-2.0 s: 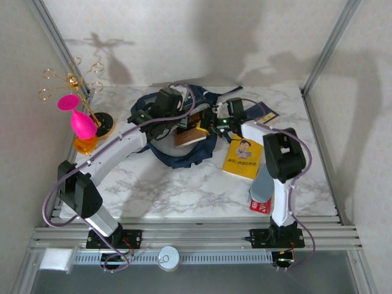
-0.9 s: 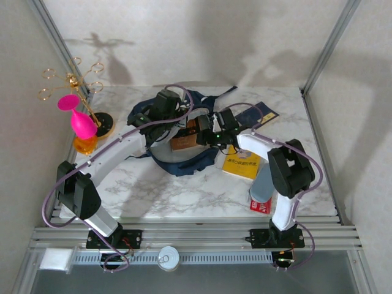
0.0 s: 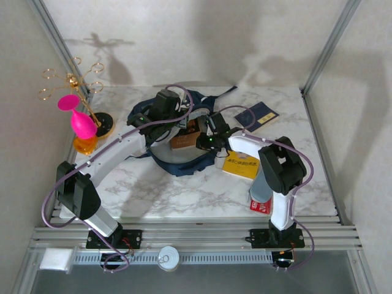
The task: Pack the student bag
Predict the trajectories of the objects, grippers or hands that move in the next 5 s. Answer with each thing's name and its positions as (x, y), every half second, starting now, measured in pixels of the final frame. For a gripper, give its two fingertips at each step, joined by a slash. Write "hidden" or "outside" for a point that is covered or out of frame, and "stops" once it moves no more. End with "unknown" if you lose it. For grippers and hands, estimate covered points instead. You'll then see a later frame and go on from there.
yellow book: (243, 156) (243, 156) (243, 156) (243, 156) (243, 156) (239, 157) (235, 159) (230, 160) (224, 163) (219, 163) (222, 158)
robot's left gripper: (185, 112)/(185, 112) (185, 112)/(185, 112) (187, 128)/(187, 128) (178, 140)/(197, 137) (185, 138)/(200, 127) (187, 138)/(202, 126) (188, 137)/(203, 124) stops
robot's right gripper: (198, 145)/(202, 146) (190, 132)/(195, 133) (213, 133)/(222, 135) (250, 144)/(262, 151) (247, 143)/(261, 152) (243, 141)/(257, 151) (237, 150)/(252, 158) (233, 156)/(244, 163) (232, 160)/(238, 164) (230, 159)/(233, 162) (230, 160)/(231, 160)

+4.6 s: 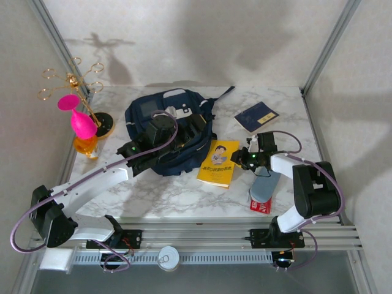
yellow book: (219, 163) (223, 156) (225, 149) (216, 140) (209, 137) (209, 135) (211, 130) (215, 126) (217, 124) (219, 127) (232, 132)
robot's left gripper: (188, 134)/(203, 121) (187, 134)/(202, 123) (176, 141)/(191, 132) (187, 142)/(200, 136) (199, 138)/(205, 135) (203, 136)/(204, 135) (205, 133)/(206, 132) (211, 125)/(212, 124) (210, 125)/(211, 124) (209, 127)/(211, 126) (192, 130)/(206, 128)
robot's right gripper: (230, 160)/(232, 162) (231, 159)/(232, 159) (238, 146)/(239, 147) (229, 137)/(229, 137) (224, 135)/(224, 135) (224, 136)/(224, 136) (230, 132)/(237, 138) (230, 129)/(233, 138) (225, 128)/(225, 133) (225, 133)/(225, 134) (239, 135)/(240, 136)

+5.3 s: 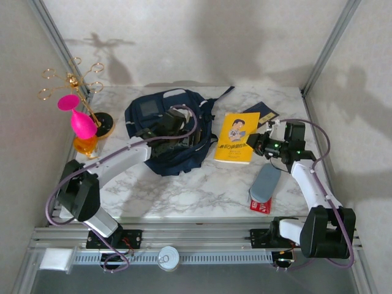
yellow book: (237, 137) (241, 138) (241, 140) (212, 139) (183, 139) (184, 142) (182, 137) (179, 132) hidden hidden hidden
robot's left gripper: (179, 132)/(196, 135) (184, 144)/(195, 151) (192, 144)/(192, 144) (188, 115)/(188, 115) (188, 112)/(188, 112) (186, 112)/(186, 112) (188, 114)/(188, 114) (189, 114)/(189, 114) (187, 122)/(187, 122) (196, 150)/(206, 152) (211, 147)/(224, 147)
robot's right gripper: (244, 141)/(245, 142) (248, 142)/(248, 143) (247, 143)/(248, 144) (217, 153)/(218, 154) (188, 137)/(190, 139) (198, 138)/(207, 140) (194, 162)/(197, 162) (184, 142)/(187, 142) (212, 132)/(220, 134) (253, 125)/(263, 135) (253, 121)/(261, 131)

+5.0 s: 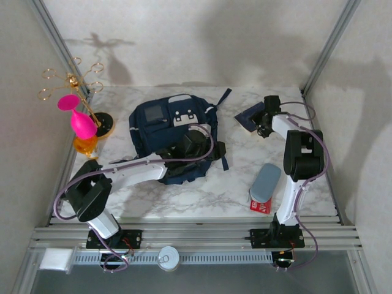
dark blue book with yellow label: (257, 117) (257, 117) (256, 116) (254, 118) (251, 134) (250, 137) (250, 137) (246, 135) (240, 131) (233, 126) (217, 128)
robot's left gripper: (211, 147)/(224, 147) (219, 145)/(233, 144) (219, 146)/(234, 145) (217, 147)/(233, 146) (213, 146)/(230, 146) (215, 145)/(232, 145) (215, 146)/(234, 147) (215, 147)/(234, 147) (207, 141)/(226, 141) (181, 129)/(198, 124) (177, 131)/(191, 124)
robot's right gripper: (253, 121)/(261, 131) (253, 125)/(259, 133) (254, 127)/(257, 130) (258, 129)/(258, 129) (256, 145)/(257, 145) (257, 140)/(266, 147) (260, 140)/(265, 144) (258, 136)/(259, 136) (257, 127)/(257, 127) (254, 118)/(254, 118) (223, 108)/(223, 108)

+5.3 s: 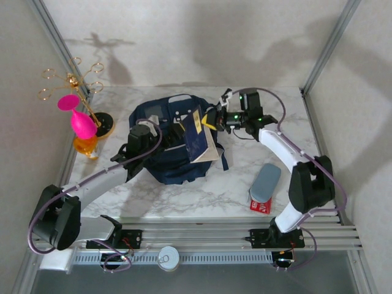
navy blue backpack: (173, 138) (173, 138) (173, 138) (176, 140) (179, 142) stops
dark blue book with yellow label: (198, 136) (197, 147) (195, 146) (200, 146) (208, 146) (209, 148) (211, 149) (212, 151) (243, 137) (255, 136) (250, 141)
robot's left gripper: (171, 138)/(183, 128) (174, 150)/(183, 141) (181, 151)/(189, 146) (184, 152)/(193, 147) (176, 149)/(191, 146) (178, 156)/(194, 156) (190, 161)/(201, 161) (196, 161)/(205, 162) (199, 161)/(212, 167) (205, 162)/(213, 169) (208, 158)/(208, 158)
robot's right gripper: (203, 122)/(203, 122) (206, 135)/(215, 140) (201, 149)/(208, 153) (203, 149)/(206, 151) (216, 150)/(217, 151) (220, 156)/(224, 160) (219, 163)/(224, 167) (220, 164)/(221, 165) (247, 147)/(248, 147) (255, 146)/(256, 147) (250, 151)/(250, 152)

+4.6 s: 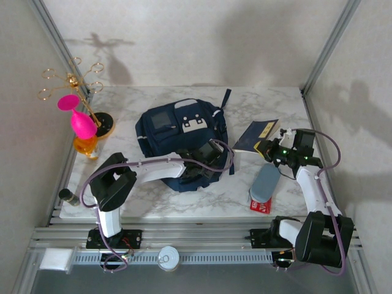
navy blue backpack: (183, 144) (181, 141) (179, 137) (179, 139) (179, 142) (179, 142) (179, 142) (179, 142) (179, 142) (179, 142) (184, 137)
dark blue book with yellow label: (257, 137) (248, 142) (235, 145) (237, 148) (238, 150) (239, 149) (215, 154) (195, 154) (187, 148) (182, 139) hidden
robot's left gripper: (205, 162)/(212, 166) (207, 153)/(207, 153) (201, 143)/(201, 143) (202, 155)/(204, 157) (202, 155)/(205, 157) (204, 155)/(204, 155) (198, 123)/(198, 123) (196, 121)/(196, 121) (195, 123)/(195, 123) (195, 121)/(195, 121) (206, 117)/(206, 117)
robot's right gripper: (255, 147)/(256, 148) (248, 153)/(249, 154) (237, 158)/(238, 159) (239, 163)/(240, 164) (241, 162)/(241, 162) (241, 163)/(242, 163) (222, 166)/(222, 166) (193, 154)/(197, 156) (199, 162)/(206, 162) (188, 155)/(191, 155) (213, 147)/(220, 147)

